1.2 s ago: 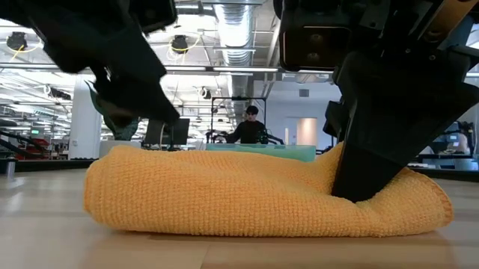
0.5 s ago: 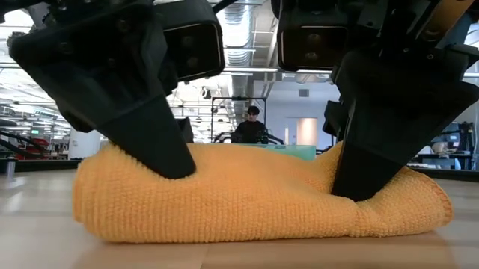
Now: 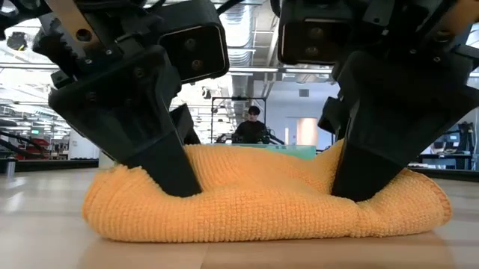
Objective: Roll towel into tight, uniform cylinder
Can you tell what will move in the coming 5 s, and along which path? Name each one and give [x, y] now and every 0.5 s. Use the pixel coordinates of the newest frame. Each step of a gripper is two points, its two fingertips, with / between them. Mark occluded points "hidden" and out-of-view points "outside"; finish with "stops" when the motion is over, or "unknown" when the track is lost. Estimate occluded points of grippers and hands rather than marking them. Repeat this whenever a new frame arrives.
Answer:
rolled orange towel: [266, 194] [266, 189] [260, 163] [253, 138] [250, 138] [252, 116] [253, 120] [256, 139] [260, 154] [267, 159] [271, 161]
left gripper: [190, 198]/[197, 172] [195, 194]/[204, 169] [209, 168]/[215, 150] [224, 142]/[226, 132] [230, 138]/[231, 130] [236, 114]/[236, 108] [240, 123]/[240, 118] [243, 142]/[243, 137] [241, 152]/[244, 148] [239, 144]/[244, 141] [233, 143]/[237, 140]
right gripper: [345, 204]/[333, 173] [341, 203]/[331, 170] [308, 170]/[302, 149] [274, 138]/[273, 127] [267, 141]/[267, 132] [268, 121]/[267, 114] [265, 121]/[265, 116] [269, 138]/[269, 134] [276, 152]/[274, 148] [289, 156]/[282, 151] [288, 155]/[282, 151]

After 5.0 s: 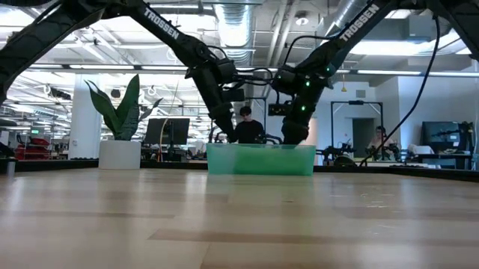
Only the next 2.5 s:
left gripper: [233, 143]/[237, 140] [231, 121]/[222, 124] [226, 99]/[204, 107] [190, 73]/[168, 94] [139, 54]/[120, 83] [103, 29]/[91, 42]
right gripper: [288, 155]/[282, 151] [304, 121]/[303, 114] [320, 85]/[331, 81] [335, 50]/[361, 65] [345, 15]/[367, 46] outside

